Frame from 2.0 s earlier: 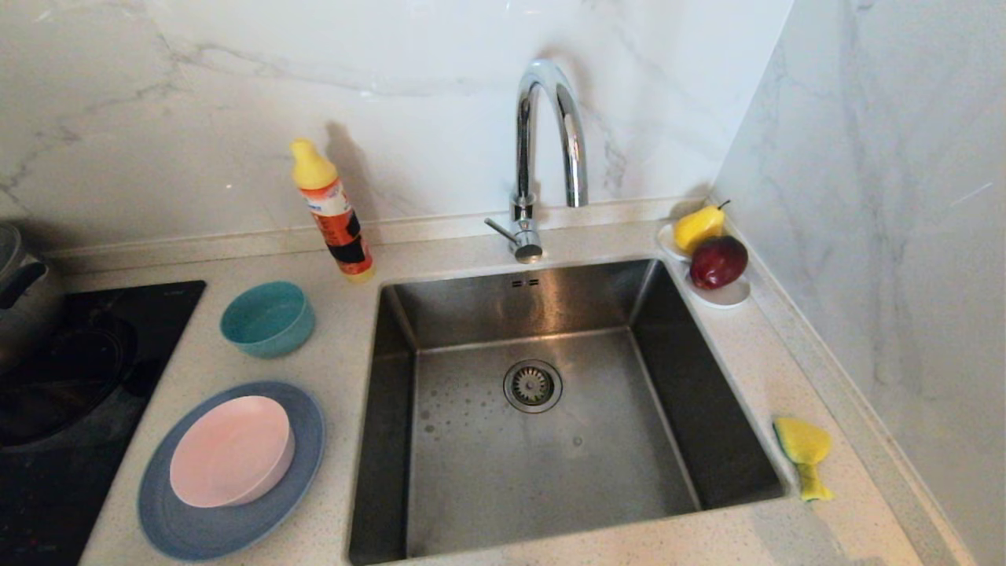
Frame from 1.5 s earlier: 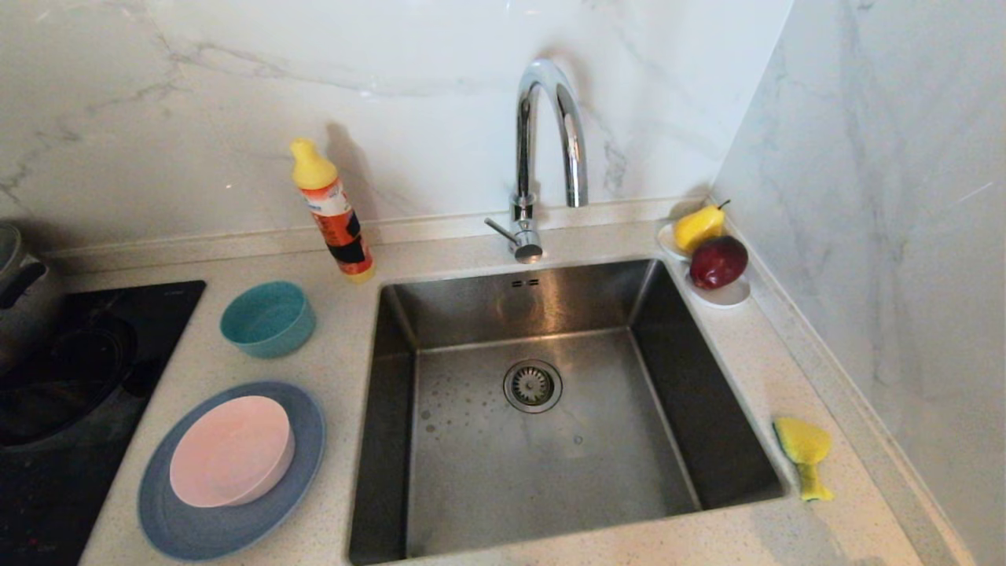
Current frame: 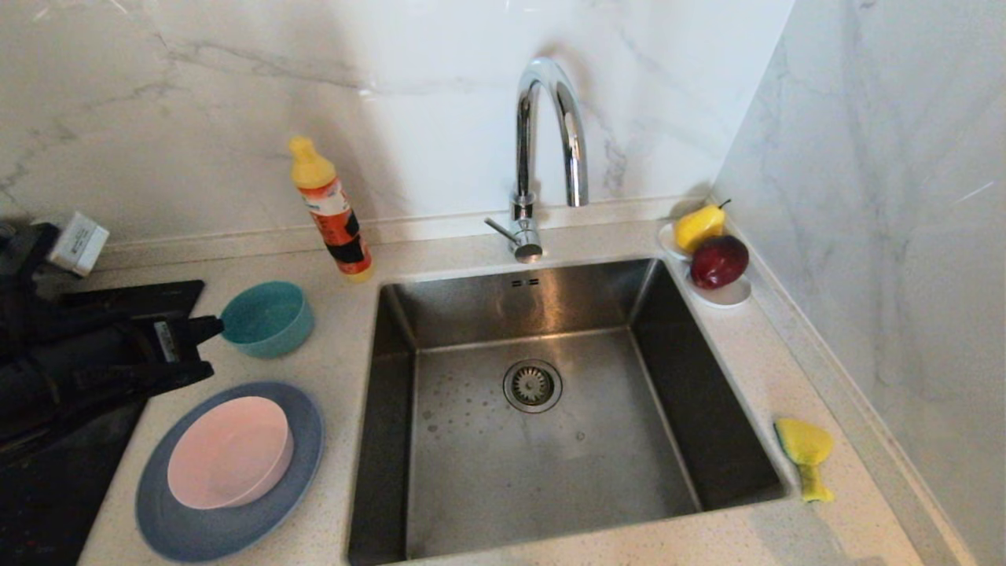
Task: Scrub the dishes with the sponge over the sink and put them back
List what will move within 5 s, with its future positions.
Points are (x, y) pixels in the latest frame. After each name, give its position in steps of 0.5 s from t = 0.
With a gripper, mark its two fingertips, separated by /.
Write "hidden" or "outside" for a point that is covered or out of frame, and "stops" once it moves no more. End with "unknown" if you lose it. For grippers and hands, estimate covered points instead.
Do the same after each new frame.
robot's left gripper: (214, 324)/(215, 323) (251, 308)/(278, 306) (266, 306)/(325, 302) (275, 299)/(344, 293) (284, 286)/(355, 280) (286, 286)/(355, 279) (285, 274)/(355, 268) (292, 273)/(359, 267) (299, 269)/(364, 263) (304, 265)/(368, 259) (308, 264)/(371, 258)

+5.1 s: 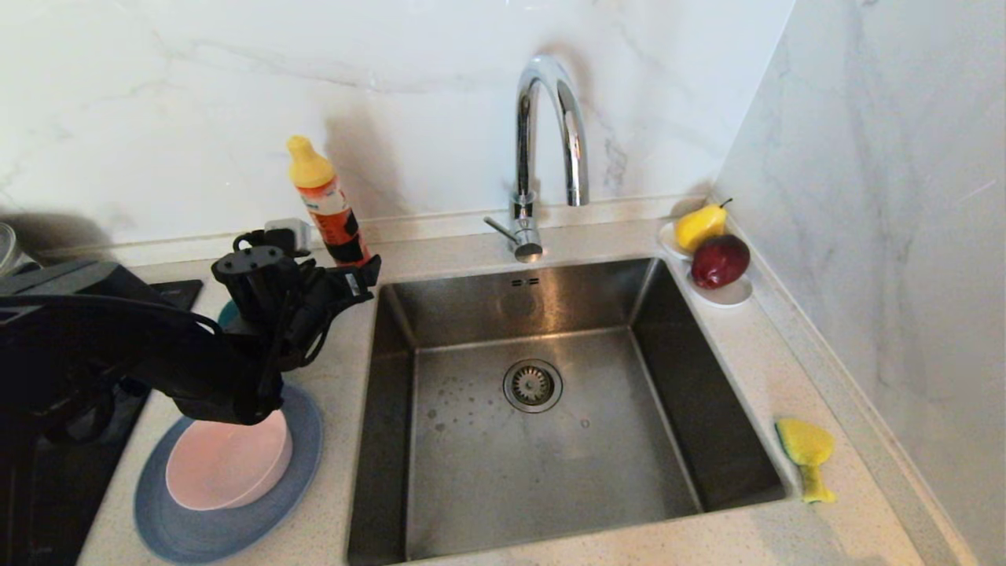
robot's left gripper: (309, 263)/(372, 257) (311, 262)/(373, 256) (311, 260)/(373, 255) (312, 260)/(374, 255) (313, 258)/(375, 253) (309, 252)/(372, 247) (309, 243)/(372, 239) (312, 238)/(375, 234) (316, 236)/(377, 232) (326, 234)/(371, 231) (336, 234)/(365, 232)

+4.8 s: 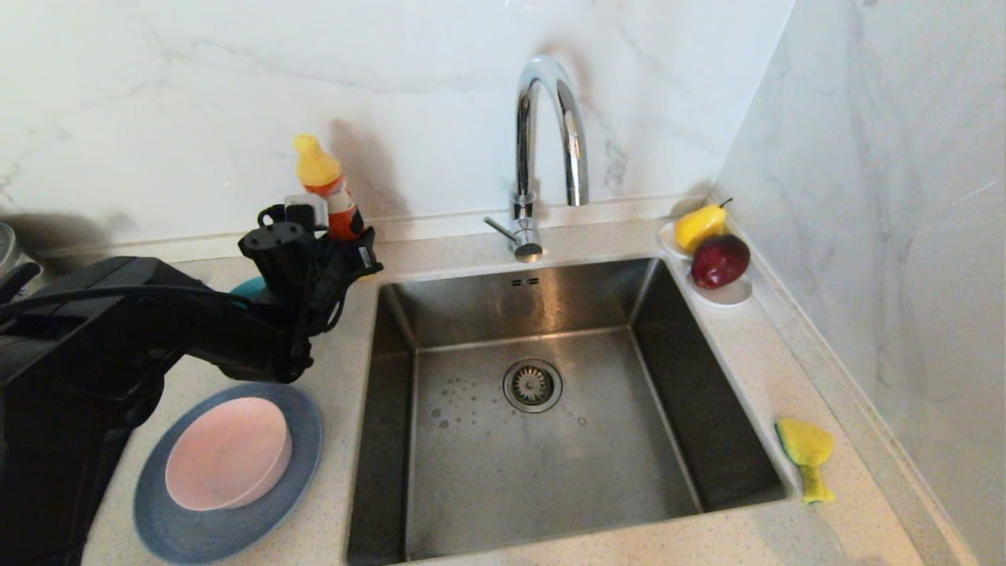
yellow and orange dish soap bottle: (338, 209) (335, 206) (315, 153) (294, 96) (297, 46) (321, 3) (417, 0) (486, 0) hidden (795, 39) hidden
robot's left gripper: (335, 233)/(365, 231) (330, 229)/(359, 226) (313, 196)/(347, 192) (287, 146)/(330, 142) (304, 84)/(360, 90) outside/(366, 7) outside/(464, 14) outside outside/(703, 21) (691, 56)/(768, 103) (749, 128)/(817, 178)

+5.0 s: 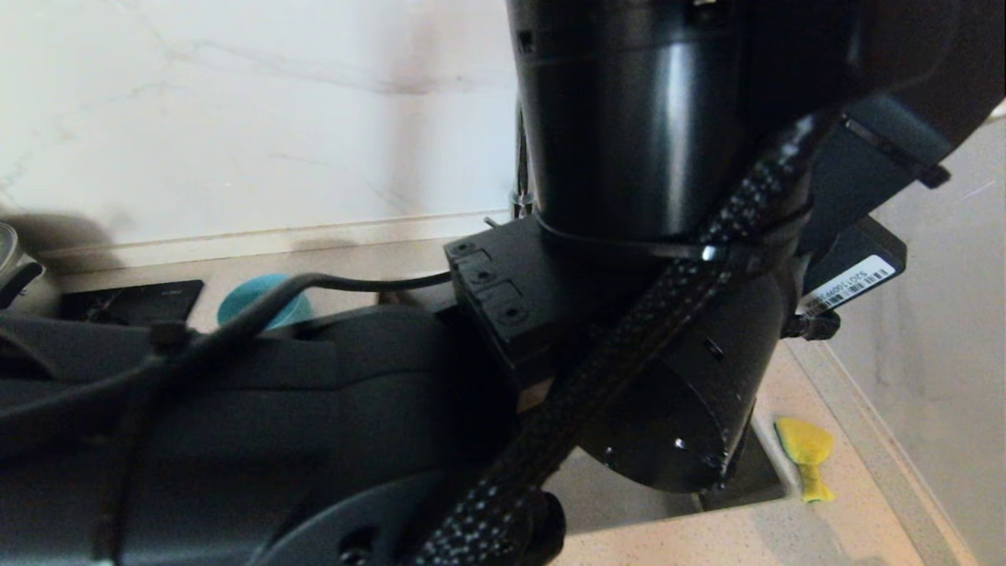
yellow and orange dish soap bottle: hidden (855, 236) (835, 336) (782, 381) (755, 410) (731, 435) (723, 447) stops
robot's left gripper: (749, 128)/(817, 178) (748, 229)/(796, 276) (736, 315)/(763, 360) (700, 359)/(714, 399) (686, 380)/(693, 416) (676, 400)/(676, 436) (671, 409)/(668, 444) (675, 417)/(671, 452) (671, 419)/(666, 453) (681, 410)/(677, 444) (675, 412)/(670, 445)

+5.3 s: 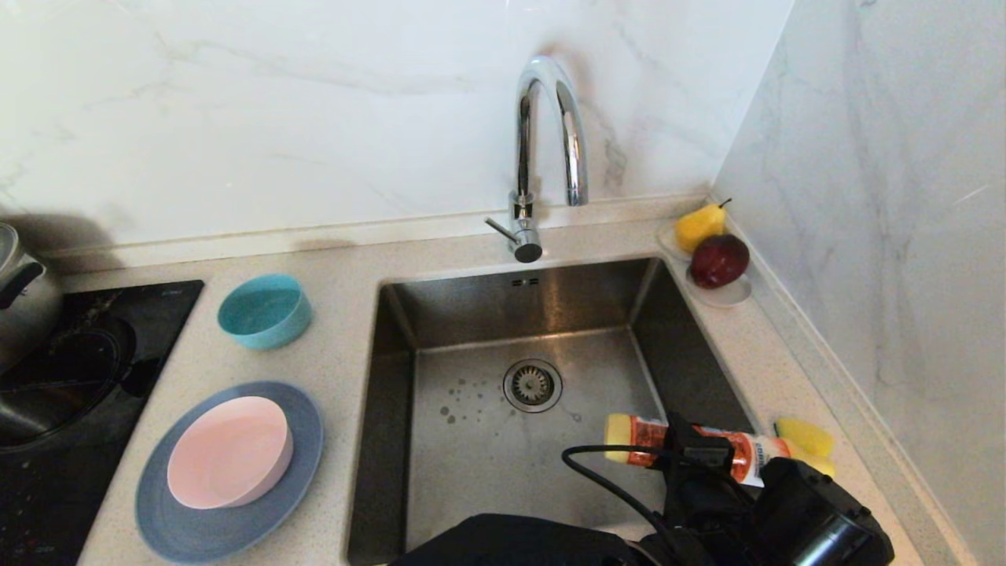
yellow and orange dish soap bottle: (718, 453) (718, 448) (712, 442) (712, 443) (714, 442) (744, 402) (780, 355) hidden hidden (455, 0) (277, 33)
robot's left gripper: (670, 415)/(665, 448) (670, 411)/(665, 444) (665, 405)/(661, 437) (663, 410)/(659, 442) (665, 411)/(661, 443) (677, 379)/(682, 411) (723, 320)/(749, 354) (785, 187)/(846, 220) outside outside (220, 27)/(279, 22)

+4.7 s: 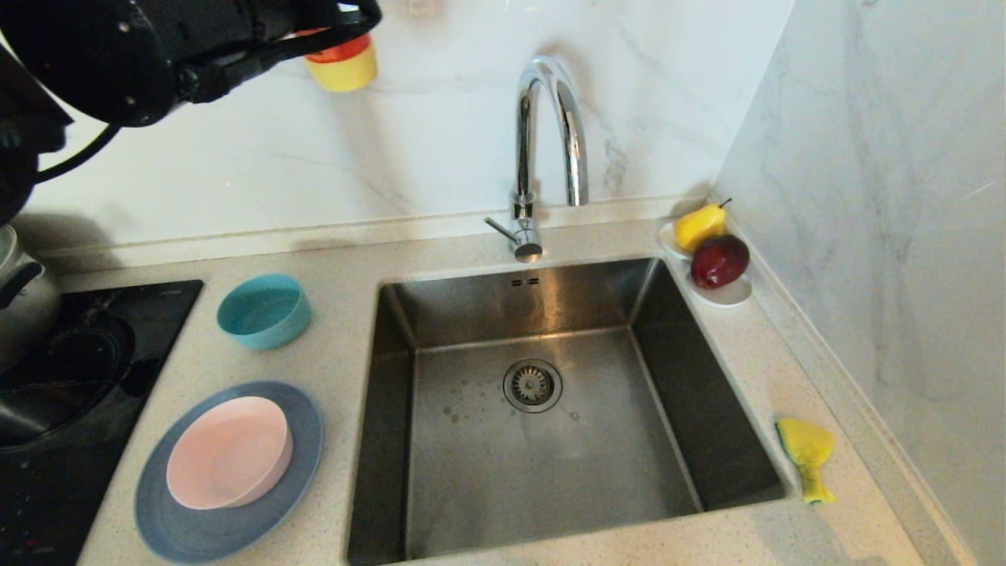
yellow and orange dish soap bottle: (313, 0) (245, 62) (304, 153) (336, 198) (343, 210) (340, 209) (341, 206) (345, 203) stops
robot's left gripper: outside (234, 102)/(287, 99) (299, 202)/(340, 196) (330, 240)/(364, 232) (332, 246)/(363, 237) (332, 244)/(362, 234) (335, 238)/(364, 228) (339, 234)/(367, 224) (339, 237)/(367, 227) (337, 240)/(365, 230) (332, 232)/(361, 222)

